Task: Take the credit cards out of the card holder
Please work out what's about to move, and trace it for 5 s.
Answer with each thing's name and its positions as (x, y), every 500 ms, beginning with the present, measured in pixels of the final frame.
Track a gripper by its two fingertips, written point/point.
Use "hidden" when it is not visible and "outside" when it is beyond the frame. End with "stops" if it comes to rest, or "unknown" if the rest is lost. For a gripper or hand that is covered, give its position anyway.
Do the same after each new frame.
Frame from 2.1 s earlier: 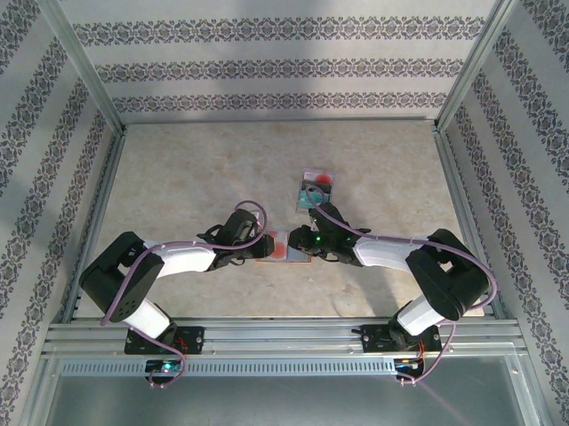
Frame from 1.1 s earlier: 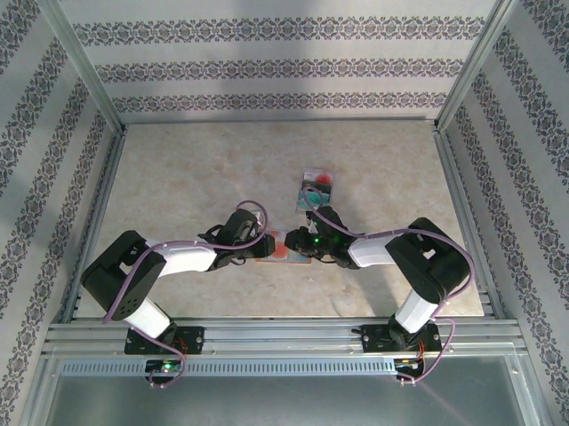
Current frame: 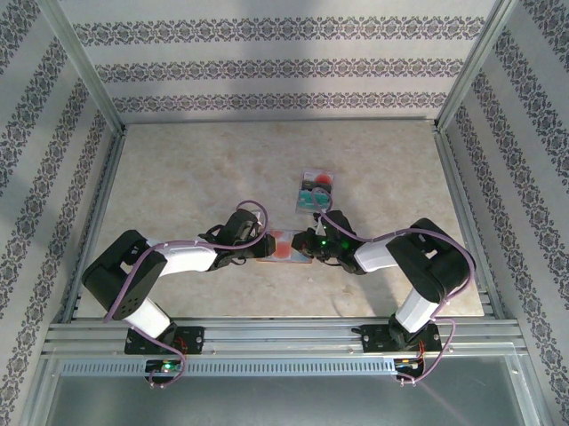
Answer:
pink card holder wallet: (284, 247) (288, 246) (292, 245) (296, 244) (296, 244) (296, 244) (295, 243) (293, 244) (290, 244) stops
white card with red circle: (283, 246) (285, 245) (287, 243) (290, 242) (290, 242) (291, 242) (294, 241) (296, 241) stops
robot's left gripper: (268, 246)/(274, 245) (268, 246)/(274, 245) (279, 235)/(285, 235) (283, 241)/(289, 241) (284, 240)/(289, 240) (283, 240)/(289, 240) (282, 240)/(289, 240) (280, 239)/(287, 239) (275, 239)/(282, 239) (271, 240)/(278, 240) (265, 234)/(279, 235)
robot's right gripper: (291, 243)/(291, 243) (296, 241)/(296, 241) (297, 240)/(297, 240) (297, 239)/(298, 241) (294, 237)/(297, 239) (294, 238)/(296, 239) (299, 237)/(300, 239) (301, 238)/(301, 238) (301, 239)/(301, 239) (306, 238)/(306, 238) (308, 232)/(308, 232)

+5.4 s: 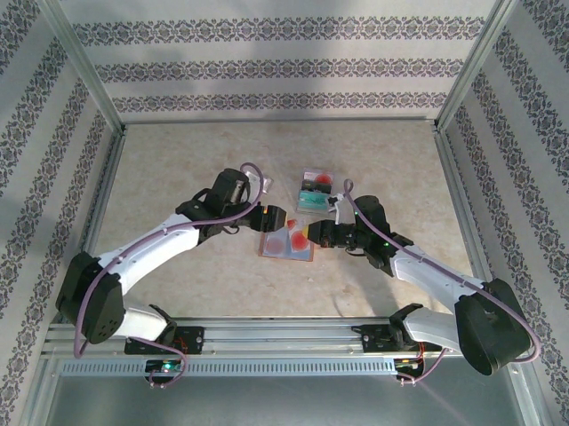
white card with red circle: (298, 236) (290, 241) (288, 240) (289, 237) (292, 228) (291, 224) (295, 211) (303, 193) (308, 183) (314, 172) (316, 175)
robot's left gripper: (268, 212)/(285, 218) (276, 223)/(287, 230) (279, 226)/(283, 230) (281, 224)/(281, 224) (284, 214)/(284, 214) (280, 210)/(280, 210) (270, 208)/(277, 211) (242, 197)/(263, 204) (231, 199)/(256, 204) stops
robot's right gripper: (303, 231)/(303, 231) (292, 235)/(292, 235) (292, 236)/(292, 236) (292, 234)/(293, 234) (292, 228)/(292, 228) (292, 228)/(293, 228) (294, 228)/(294, 228) (311, 199)/(311, 199) (328, 178)/(328, 178) stops

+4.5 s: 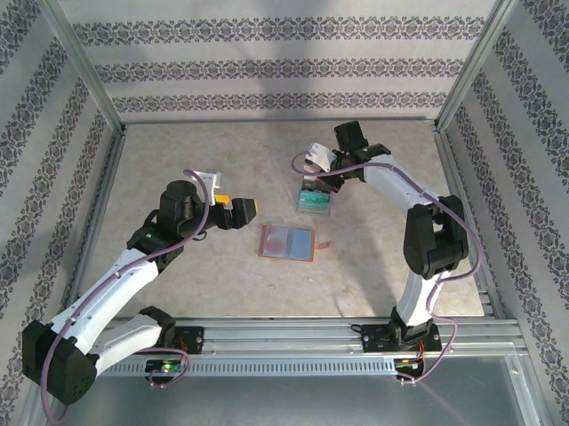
robot's left gripper: (230, 199)/(255, 203) (229, 198)/(255, 202) (229, 198)/(255, 202) (229, 198)/(255, 202) (229, 198)/(255, 202) (229, 198)/(255, 202) (229, 198)/(255, 202) (229, 198)/(255, 202) (229, 198)/(255, 203) (226, 197)/(253, 202) (218, 197)/(245, 199)
robot's right gripper: (322, 176)/(322, 176) (325, 179)/(325, 179) (323, 177)/(323, 176) (322, 177)/(323, 177) (323, 178)/(324, 176) (325, 173)/(325, 172) (323, 170)/(323, 169) (323, 173)/(325, 171) (323, 173)/(326, 169) (328, 161)/(332, 157) (310, 193)/(339, 177)

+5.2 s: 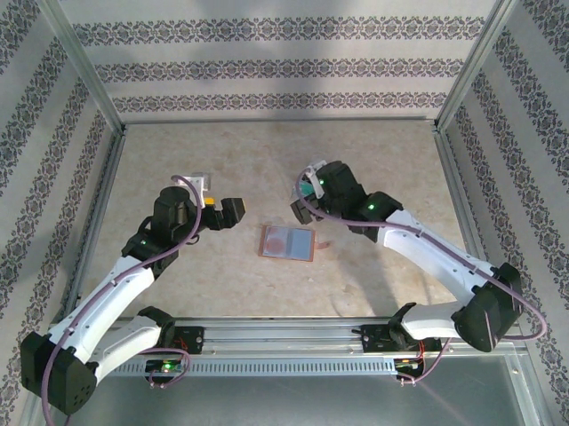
robot's left gripper: (214, 200)/(242, 201) (193, 205)/(221, 199) (180, 219)/(209, 208) (178, 223)/(206, 212) (177, 225)/(205, 213) (176, 225)/(204, 212) (175, 223)/(202, 211) (174, 224)/(202, 211) (174, 224)/(202, 211) (175, 224)/(202, 212) (185, 223)/(213, 212)
robot's right gripper: (300, 203)/(329, 187) (285, 235)/(315, 222) (277, 246)/(299, 238) (266, 245)/(290, 239) (268, 248)/(290, 243) (272, 250)/(286, 247) (276, 257)/(285, 256) (288, 257)/(300, 253) (298, 248)/(310, 246) (319, 252)/(331, 251) (318, 243)/(330, 243)

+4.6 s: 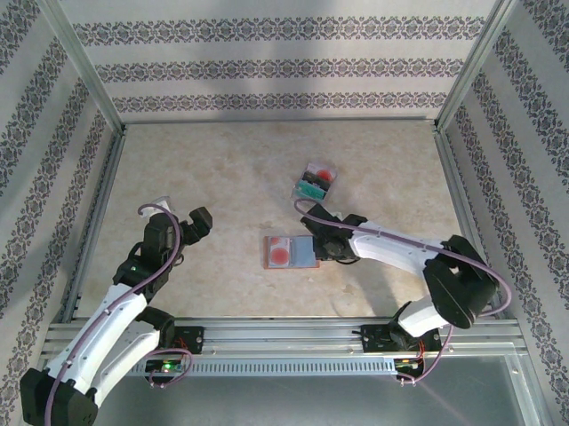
robot's left gripper: (175, 225)/(203, 212) (188, 222)/(216, 212) (223, 233)/(248, 232) (261, 244)/(270, 245) (271, 247)/(276, 248) stops
robot's right gripper: (323, 251)/(334, 250) (315, 243)/(326, 243) (303, 242)/(312, 243) (305, 244)/(314, 246) (297, 243)/(305, 246) (290, 246)/(298, 249) (288, 245)/(295, 248) stops

